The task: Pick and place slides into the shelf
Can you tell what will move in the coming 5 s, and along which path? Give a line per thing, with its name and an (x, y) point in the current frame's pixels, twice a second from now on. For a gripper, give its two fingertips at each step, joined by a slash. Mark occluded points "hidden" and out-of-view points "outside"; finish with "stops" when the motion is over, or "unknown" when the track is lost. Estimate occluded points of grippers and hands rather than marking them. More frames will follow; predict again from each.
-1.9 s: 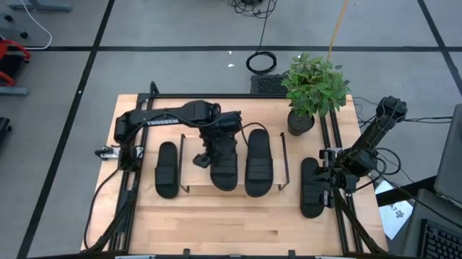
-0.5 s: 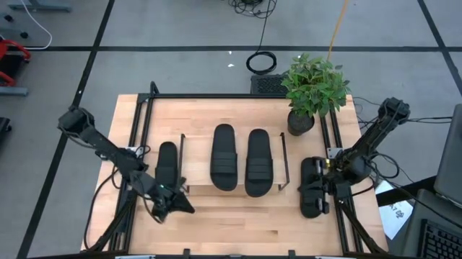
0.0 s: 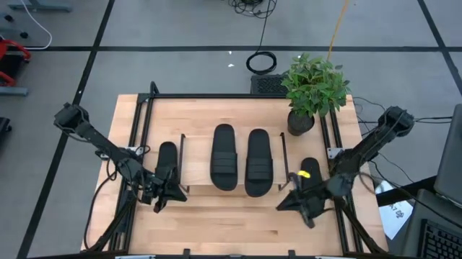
robot's left gripper: (186, 201)/(186, 201) (189, 195)/(189, 195) (189, 195)/(189, 195) (189, 195)/(189, 196) (189, 195)/(189, 196) (189, 195)/(189, 196) (189, 195)/(189, 196) (188, 197)/(188, 197) (196, 175)/(196, 175) (179, 148)/(179, 148) (171, 131)/(171, 131)
robot's right gripper: (277, 209)/(277, 209) (253, 208)/(253, 208) (254, 205)/(254, 205) (254, 204)/(254, 204) (254, 205)/(254, 205) (252, 200)/(252, 200) (252, 197)/(252, 197) (253, 202)/(253, 202) (253, 190)/(253, 190) (281, 154)/(281, 154) (287, 147)/(287, 147)

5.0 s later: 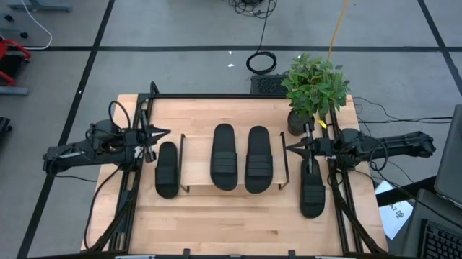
robot's left gripper: (171, 131)/(171, 131) (171, 134)/(171, 134) (175, 137)/(175, 137) stops
robot's right gripper: (287, 147)/(287, 147) (290, 153)/(290, 153) (294, 150)/(294, 150) (291, 153)/(291, 153) (290, 152)/(290, 152) (290, 149)/(290, 144) (295, 166)/(295, 160) (306, 179)/(306, 174) (306, 182)/(306, 177) (309, 206)/(309, 203) (310, 220)/(311, 218)

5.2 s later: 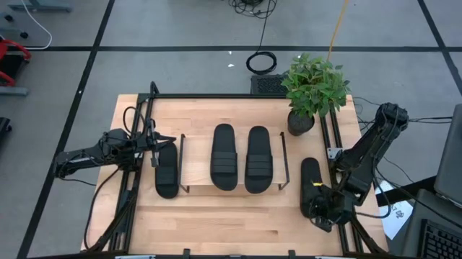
black slide sandal: (312, 187) (312, 187) (312, 187) (312, 187) (312, 187) (312, 187) (312, 187) (312, 187) (312, 184) (313, 180) (314, 176)
robot's right gripper: (311, 218)/(311, 216) (313, 200)/(313, 198) (313, 190)/(313, 187) (309, 188)/(310, 184) (312, 189)/(312, 185) (317, 193)/(318, 189) (314, 199)/(314, 199) (308, 206)/(310, 201) (308, 207)/(313, 197) (314, 191)/(319, 184) (310, 183)/(317, 177)

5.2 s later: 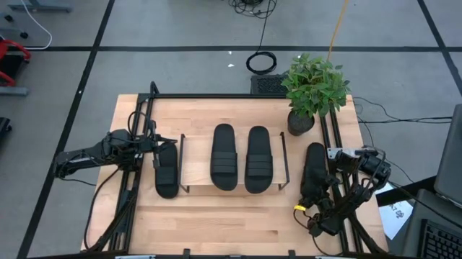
black slide sandal: (314, 174) (311, 189) (309, 203) (303, 216) (282, 221) (263, 212) (257, 202) (258, 194) (259, 186) (263, 182) (263, 182)
robot's right gripper: (311, 181)/(317, 176) (313, 181)/(313, 181) (308, 199)/(308, 199) (311, 222)/(311, 222) (288, 231)/(288, 231) (270, 221)/(270, 221) (254, 209)/(254, 209) (259, 198)/(259, 198) (261, 195)/(261, 195) (264, 190)/(264, 190) (260, 196)/(263, 189)

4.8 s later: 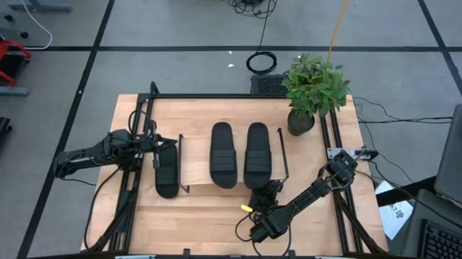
black slide sandal: (263, 182) (263, 182) (263, 182) (263, 182) (263, 175) (263, 170) stops
robot's left gripper: (178, 140)/(178, 142) (178, 140)/(178, 142) (178, 141)/(178, 142) (178, 141)/(178, 142) (178, 141)/(178, 142) (178, 141)/(178, 142) (178, 141)/(178, 142) (176, 139)/(176, 139) (171, 125)/(171, 126) stops
robot's right gripper: (261, 194)/(263, 191) (258, 200)/(262, 192) (266, 216)/(266, 216) (264, 219)/(264, 219) (266, 203)/(266, 203) (262, 203)/(262, 203) (269, 210)/(269, 210) (288, 164)/(288, 164) (296, 155)/(296, 155) (287, 161)/(287, 161) (283, 171)/(283, 171)

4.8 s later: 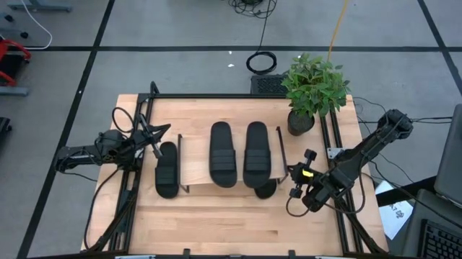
robot's left gripper: (171, 125)/(171, 125) (171, 125)/(171, 125) (167, 118)/(167, 118) (163, 113)/(163, 113) (160, 123)/(160, 123) (172, 145)/(172, 146) (181, 149)/(181, 149) (185, 147)/(185, 147) (179, 142)/(179, 142) (171, 125)/(171, 125) (185, 142)/(185, 142)
robot's right gripper: (284, 166)/(284, 166) (282, 175)/(282, 175) (282, 172)/(282, 172) (282, 172)/(282, 172) (282, 172)/(282, 172) (282, 174)/(282, 174) (281, 175)/(281, 175) (280, 177)/(280, 177) (282, 175)/(282, 175) (292, 169)/(292, 169) (296, 176)/(296, 176)

